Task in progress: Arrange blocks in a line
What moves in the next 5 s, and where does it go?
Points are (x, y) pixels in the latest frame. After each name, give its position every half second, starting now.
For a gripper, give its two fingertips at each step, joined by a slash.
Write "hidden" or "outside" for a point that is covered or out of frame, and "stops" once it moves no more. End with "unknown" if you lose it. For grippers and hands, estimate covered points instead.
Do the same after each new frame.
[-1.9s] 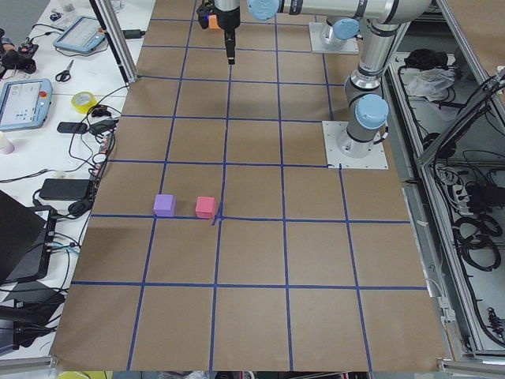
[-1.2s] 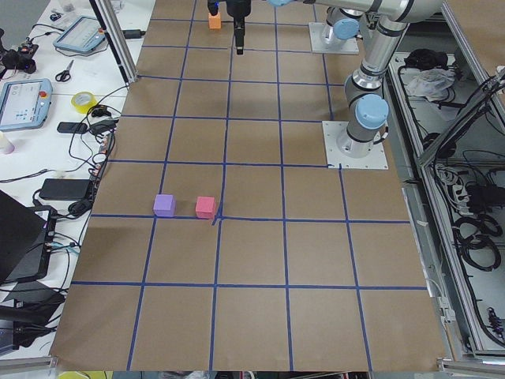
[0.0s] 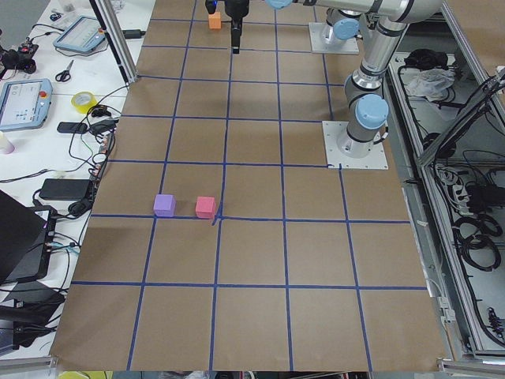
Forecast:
robot's right gripper: outside outside outside (215, 6)/outside (213, 13)/(215, 3) (214, 20)/(215, 10) (214, 25)/(215, 15) (214, 25)/(216, 16) (210, 25)/(211, 18) (210, 23)/(211, 17) (210, 20)/(211, 14)

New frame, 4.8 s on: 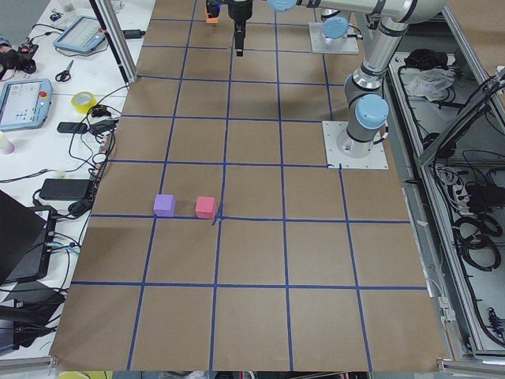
orange block: (212, 15) (210, 19) (208, 24) (206, 30) (203, 42) (203, 55) (205, 66) (206, 76) (207, 86) (208, 92) (208, 92)
robot's right gripper: (210, 21)/(211, 15) (209, 21)/(211, 16) (208, 27)/(210, 21) (203, 34)/(206, 29) (200, 47)/(203, 42) (200, 58)/(204, 53) (203, 69)/(207, 64) (206, 80)/(210, 75) (207, 86)/(210, 80) (206, 87)/(212, 78) (200, 76)/(207, 68)

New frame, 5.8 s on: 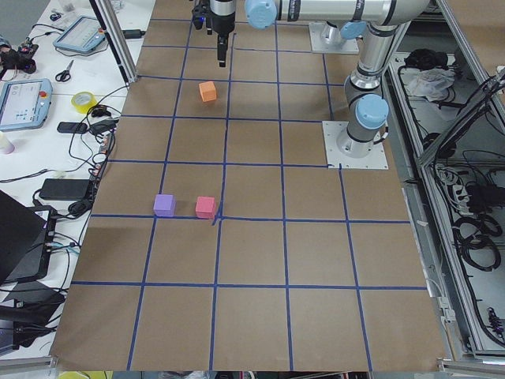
orange block: (208, 92) (208, 92) (208, 92) (208, 92) (208, 92) (208, 93) (200, 102) (192, 114) (188, 142) (184, 169) (182, 190)
robot's left gripper: (223, 67)/(224, 51) (204, 87)/(205, 71) (201, 96)/(198, 81) (205, 93)/(199, 79) (208, 96)/(203, 83) (209, 98)/(205, 87) (205, 95)/(204, 87) (191, 117)/(193, 109) (183, 157)/(186, 147) (179, 190)/(182, 179) (179, 202)/(182, 191)
robot's right gripper: (209, 37)/(211, 27) (226, 15)/(227, 5) (239, 1)/outside outside outside outside stops

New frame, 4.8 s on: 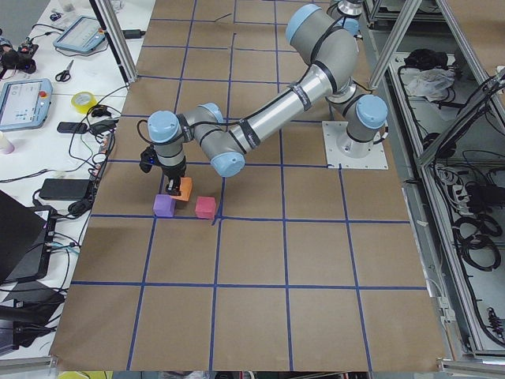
orange block: (181, 188) (183, 193) (184, 199) (185, 203) stops
robot's left gripper: (178, 200)/(182, 189) (180, 205)/(183, 194) (181, 207)/(184, 196) (183, 209)/(185, 198) (184, 210)/(186, 199) (184, 211)/(186, 200) (185, 212)/(187, 201) (184, 216)/(188, 196) (177, 211)/(183, 190) (181, 173)/(189, 151) (220, 118)/(226, 96)

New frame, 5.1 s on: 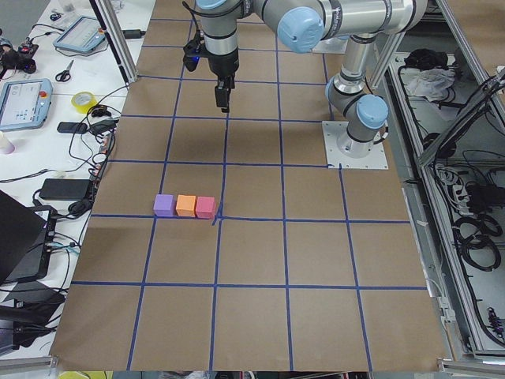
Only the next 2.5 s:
robot's left gripper: (226, 112)/(231, 90) (232, 81)/(231, 62) (234, 53)/(230, 37) (236, 52)/(235, 37) stops

